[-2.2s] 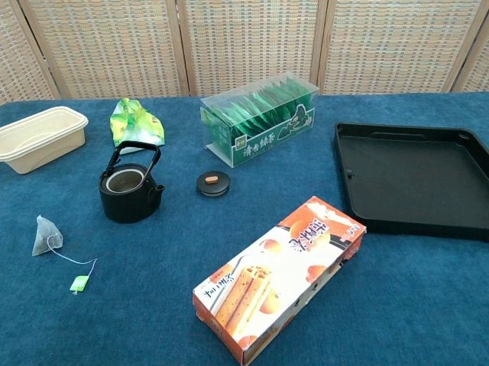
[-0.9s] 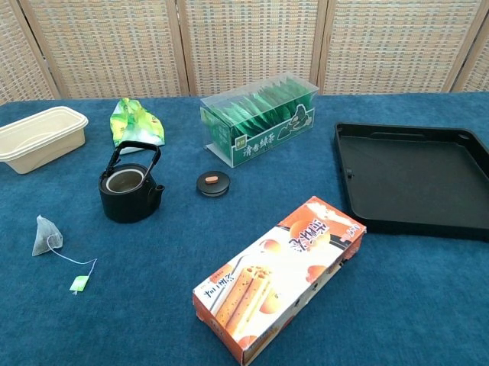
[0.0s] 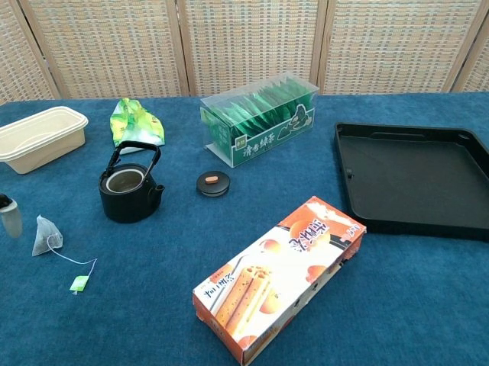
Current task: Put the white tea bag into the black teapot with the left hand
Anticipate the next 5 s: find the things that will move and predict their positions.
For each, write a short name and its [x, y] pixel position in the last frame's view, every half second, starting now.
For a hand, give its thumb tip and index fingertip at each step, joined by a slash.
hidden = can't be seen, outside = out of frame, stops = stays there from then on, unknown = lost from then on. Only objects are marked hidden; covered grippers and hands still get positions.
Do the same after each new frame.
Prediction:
left robot hand: [0, 265]/[15, 236] [32, 280]/[51, 256] [65, 281]/[72, 264] [73, 288]/[80, 272] [82, 288]/[89, 273] [83, 289]/[91, 274] [78, 289]/[94, 271] [79, 290]/[93, 275] [81, 287]/[88, 281] [80, 286]/[81, 283] [80, 262]/[80, 259]

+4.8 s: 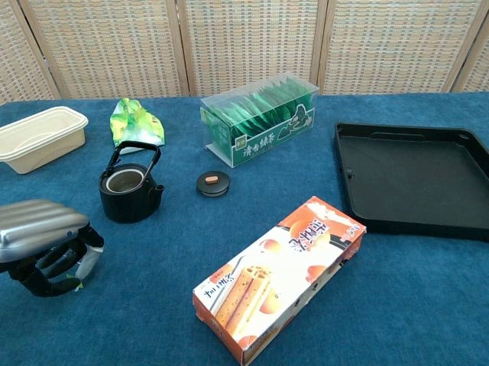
white tea bag with string and tag: [47, 237] [47, 237] [67, 237] [138, 202] [129, 173] [129, 173] [127, 179] stops
left robot hand: [79, 281]/[79, 278] [81, 234]/[82, 230] [74, 162]/[73, 159] [87, 112]/[86, 108] [96, 74]/[94, 69] [97, 81]/[95, 76] [88, 113]/[87, 109] [85, 159]/[85, 156] [78, 206]/[112, 188] [74, 178]/[123, 160] [64, 170]/[113, 167]

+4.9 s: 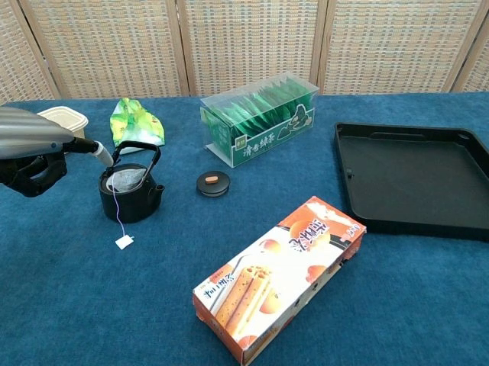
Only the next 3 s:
left robot hand: [61, 168]/[112, 165] [76, 177]/[121, 178] [84, 184]/[124, 186] [83, 174]/[123, 172] [53, 134]/[94, 118] [4, 113]/[22, 82] outside

